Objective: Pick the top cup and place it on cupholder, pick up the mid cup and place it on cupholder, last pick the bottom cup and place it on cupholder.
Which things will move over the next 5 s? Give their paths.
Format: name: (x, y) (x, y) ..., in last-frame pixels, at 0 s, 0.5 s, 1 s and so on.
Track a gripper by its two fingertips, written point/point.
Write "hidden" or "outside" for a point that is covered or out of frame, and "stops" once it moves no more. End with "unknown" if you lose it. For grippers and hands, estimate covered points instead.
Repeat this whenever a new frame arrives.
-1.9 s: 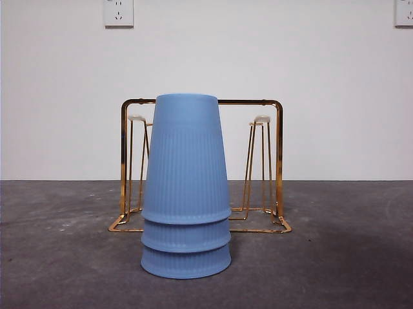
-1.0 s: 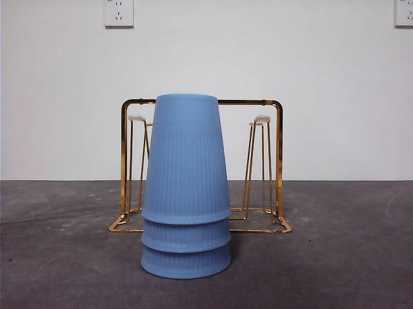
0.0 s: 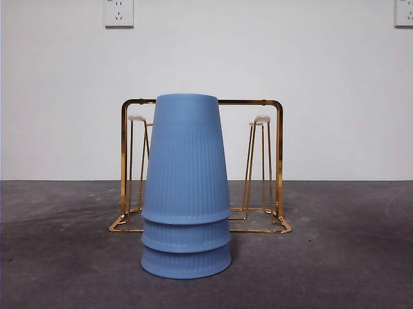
blue ribbed cup: (187, 160) (187, 160) (187, 160) (187, 160) (186, 160) (186, 78) (244, 42) (268, 104) (264, 138) (261, 157) (261, 158)
right gripper: outside (231, 1)/(271, 9) (179, 57)/(229, 89) (159, 108)/(220, 125) (162, 111)/(216, 118) (163, 29)/(218, 46) (223, 13)/(270, 14) (251, 70)/(294, 74) (244, 105)/(289, 110) (257, 72)/(302, 86) (299, 17)/(341, 48)

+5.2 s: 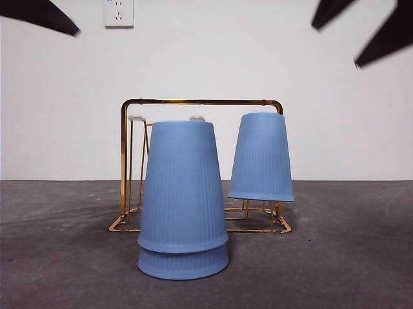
blue ribbed cup: (183, 188) (183, 188) (183, 188) (183, 186) (185, 149) (151, 48) (114, 34) (120, 85) (130, 141) (132, 157) (133, 156)
left gripper: (77, 33)/(123, 0) (144, 115)/(195, 91) (152, 146)/(208, 136) (157, 137)/(208, 134) (154, 103)/(205, 95) (113, 14)/(162, 13) (76, 6)/(125, 4) (89, 46)/(136, 43) (106, 105)/(149, 106) (100, 114)/(142, 110) (59, 47)/(103, 39)
right gripper: (315, 28)/(357, 65) (309, 42)/(352, 84) (308, 42)/(352, 83) (308, 42)/(352, 83) (308, 42)/(352, 83) (305, 40)/(349, 81) (305, 39)/(348, 81) (305, 39)/(348, 81) (304, 39)/(348, 80) (300, 35)/(344, 77) (275, 19)/(321, 67)

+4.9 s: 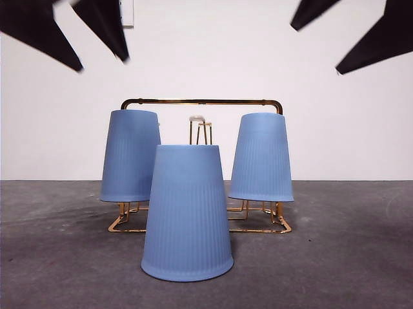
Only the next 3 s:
blue ribbed cup: (187, 214) (187, 214) (188, 210) (193, 190) (194, 73) (199, 94) (201, 142)
left gripper: (81, 70)/(126, 61) (18, 4)/(61, 0) outside outside outside outside outside
right gripper: (294, 28)/(338, 71) (224, 22)/(275, 72) (155, 103)/(220, 134) (161, 130)/(227, 139) (167, 37)/(229, 52) (176, 66)/(225, 71) (176, 118)/(223, 117)

